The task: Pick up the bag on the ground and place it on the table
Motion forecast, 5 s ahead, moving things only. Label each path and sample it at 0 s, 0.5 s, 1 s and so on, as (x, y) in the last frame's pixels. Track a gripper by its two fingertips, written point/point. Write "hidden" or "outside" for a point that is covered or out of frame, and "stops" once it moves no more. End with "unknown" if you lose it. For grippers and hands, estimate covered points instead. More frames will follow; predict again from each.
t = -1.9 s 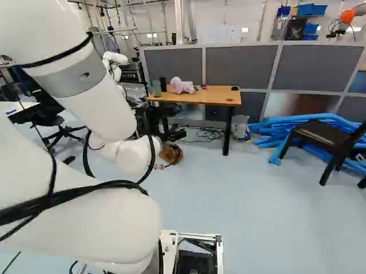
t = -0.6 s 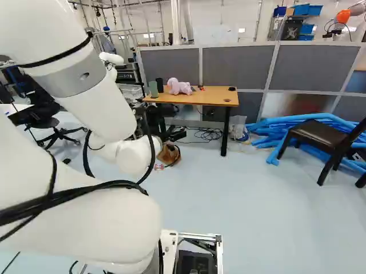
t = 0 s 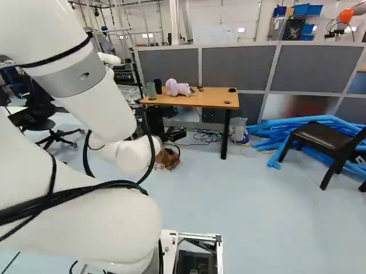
brown paper bag: (168, 158) (172, 161) (179, 163) (186, 166) (185, 173) (185, 179) (184, 186) (183, 188) stops
black two-finger gripper: (144, 140)/(161, 143) (144, 140)/(161, 143) (144, 140)/(161, 143) (144, 140)/(161, 143) (144, 140)/(161, 143) (144, 140)/(161, 143) (144, 140)/(161, 143) (144, 140)/(161, 143) (145, 138)/(162, 141) (148, 132)/(165, 136) (152, 127)/(167, 131)

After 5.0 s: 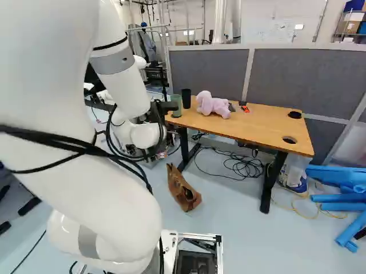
black two-finger gripper: (152, 127)/(167, 131) (154, 130)/(169, 135) (157, 134)/(171, 139) (160, 139)/(174, 145) (162, 145)/(175, 151) (164, 149)/(176, 156) (165, 154)/(176, 161) (166, 159)/(177, 166) (167, 164)/(178, 171) (168, 170)/(179, 177) (170, 174)/(179, 182)

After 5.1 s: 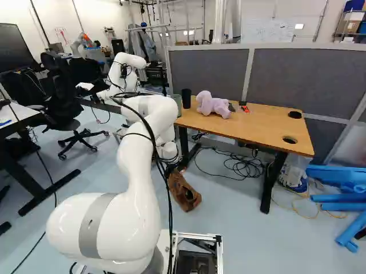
brown paper bag: (183, 190) (183, 190) (183, 190) (183, 190) (183, 191) (183, 191) (182, 192) (181, 194) (179, 196) (177, 197) (174, 196)
black two-finger gripper: (170, 175)/(180, 183) (171, 179)/(180, 187) (172, 184)/(181, 191) (172, 186)/(181, 193) (174, 187)/(180, 193) (176, 189)/(179, 192) (176, 189)/(178, 191) (174, 187)/(176, 189) (172, 186)/(174, 188) (172, 185)/(174, 187) (172, 182)/(174, 183)

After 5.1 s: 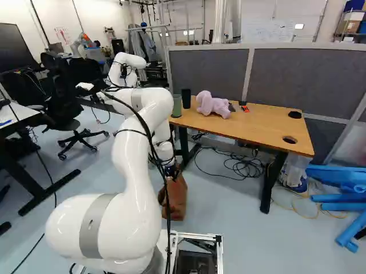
brown paper bag: (173, 195) (171, 192) (170, 190) (169, 187) (169, 184) (168, 181) (166, 178) (165, 174) (163, 171) (161, 168) (159, 164)
black two-finger gripper: (172, 182)/(174, 183) (172, 179)/(174, 180) (172, 176)/(173, 178) (171, 174)/(172, 175) (170, 171)/(172, 172) (169, 168)/(171, 169) (168, 164)/(170, 165) (167, 160)/(169, 161) (166, 157)/(168, 158) (165, 153)/(167, 155) (164, 150)/(166, 151)

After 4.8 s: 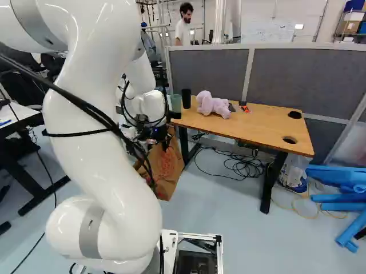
brown paper bag: (160, 166) (158, 162) (157, 157) (155, 152) (154, 147) (151, 144) (149, 139) (147, 135) (145, 129) (142, 123) (140, 116)
black two-finger gripper: (165, 151)/(166, 152) (164, 147)/(165, 148) (163, 143)/(165, 144) (162, 138)/(163, 139) (160, 133)/(162, 134) (159, 128)/(160, 130) (157, 123)/(159, 124) (156, 118)/(157, 119) (154, 111)/(156, 112) (153, 104)/(154, 106) (151, 97)/(153, 98)

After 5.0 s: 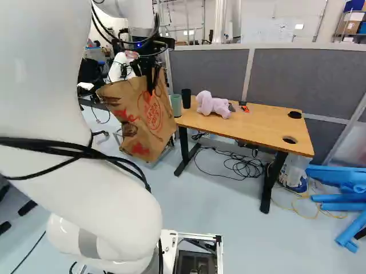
brown paper bag: (140, 115) (138, 107) (134, 99) stops
black two-finger gripper: (151, 96)/(153, 98) (149, 88)/(151, 89) (147, 80)/(149, 81) stops

